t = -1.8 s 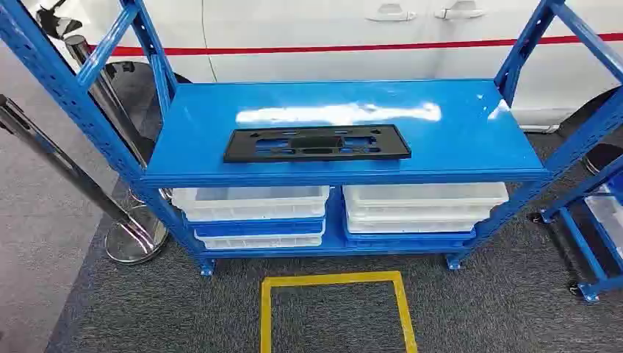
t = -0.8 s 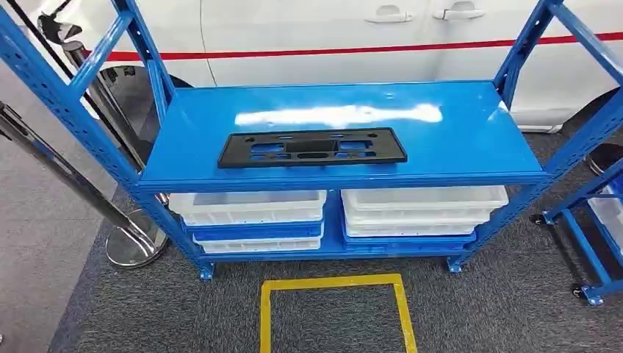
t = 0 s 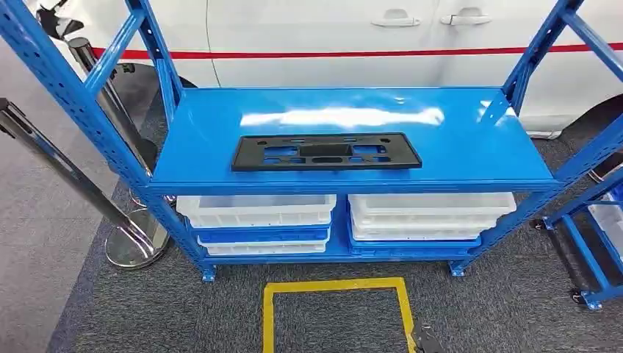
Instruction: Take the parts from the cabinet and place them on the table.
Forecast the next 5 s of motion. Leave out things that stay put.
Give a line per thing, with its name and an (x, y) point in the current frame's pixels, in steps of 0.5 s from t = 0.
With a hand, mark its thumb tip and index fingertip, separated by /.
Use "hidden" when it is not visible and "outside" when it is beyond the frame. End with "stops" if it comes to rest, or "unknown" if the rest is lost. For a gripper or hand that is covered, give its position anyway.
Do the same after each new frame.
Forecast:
right robot hand: (414, 351)/(419, 337) (402, 333)/(407, 313) (390, 315)/(396, 288) (379, 297)/(385, 263) (369, 235)/(369, 192) (359, 173)/(353, 120) (336, 175)/(320, 128) (317, 179)/(294, 137) (320, 187)/(300, 151) (334, 182)/(318, 144) (343, 182)/(330, 145)

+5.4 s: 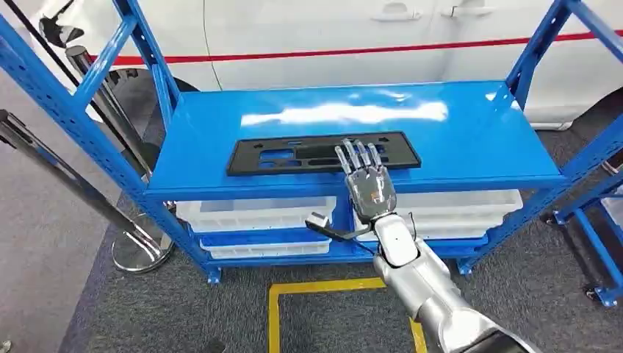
black license plate holder: (323, 153) (324, 158) (323, 165) (317, 170) (322, 168) (327, 165) (320, 161) (294, 156) (269, 151) (256, 157) (236, 172)
right robot hand: (349, 183)/(338, 147) (352, 185)/(341, 148) (355, 185)/(345, 149) (357, 184)/(349, 152) (359, 182)/(353, 156) (361, 179)/(357, 160) (358, 176)/(353, 159) (348, 173)/(338, 152) (338, 170)/(322, 144) (338, 172)/(325, 147) (332, 181)/(320, 155)

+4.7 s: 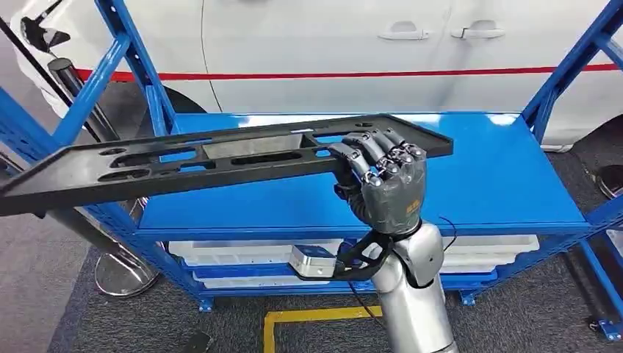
black license plate holder: (256, 157) (223, 181) (199, 200) (194, 206) (193, 210) (191, 209) stops
right robot hand: (339, 173)/(326, 147) (327, 187)/(316, 160) (313, 200)/(300, 174) (309, 206)/(293, 178) (304, 209)/(287, 183) (301, 209)/(282, 183) (300, 209)/(281, 183) (299, 208)/(280, 182) stops

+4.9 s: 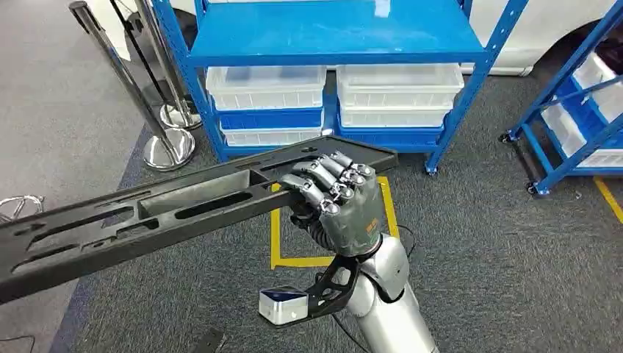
black license plate holder: (191, 203) (189, 212) (186, 221) (188, 229) (194, 237) (200, 244) (198, 227) (199, 207) stops
right robot hand: (297, 205)/(278, 179) (292, 210)/(273, 186) (288, 216)/(267, 192) (286, 221)/(264, 199) (287, 226)/(264, 207) (288, 231)/(264, 215) (293, 217)/(270, 197) (299, 198)/(284, 173) stops

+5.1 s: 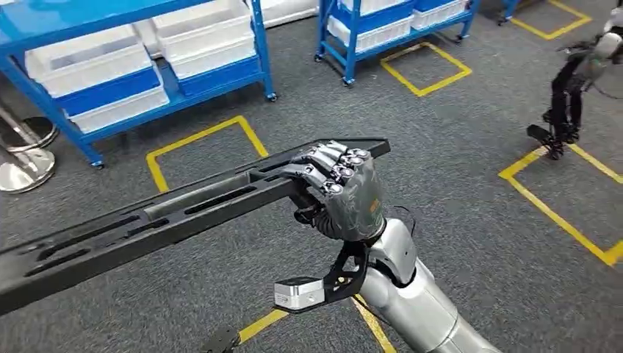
right robot hand: (296, 195)/(281, 170) (299, 194)/(285, 169) (302, 194)/(288, 169) (305, 193)/(291, 169) (306, 192)/(292, 168) (308, 192)/(293, 168) (309, 191)/(294, 167) (310, 190)/(295, 166) (311, 189)/(295, 164) stops

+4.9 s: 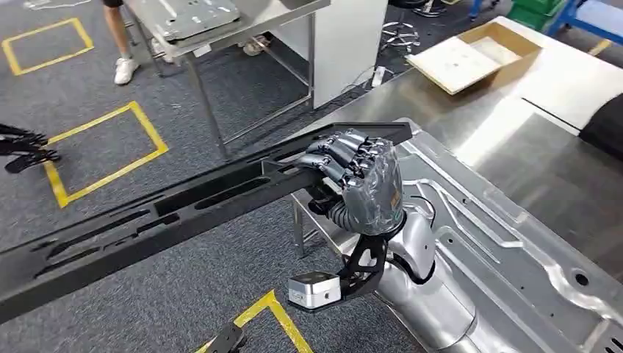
black license plate holder: (203, 198) (205, 197) (207, 195) (214, 190) (218, 187) (261, 150) (304, 127) (325, 151) (316, 160) (318, 152) (305, 150)
right robot hand: (311, 185)/(295, 161) (312, 184)/(296, 160) (312, 183)/(297, 158) (316, 181)/(303, 155) (318, 179)/(305, 153) (349, 154)/(346, 130) (374, 143)/(374, 122) (388, 149)/(390, 119) (394, 148)/(404, 101) (406, 143)/(427, 91) (409, 143)/(432, 90)

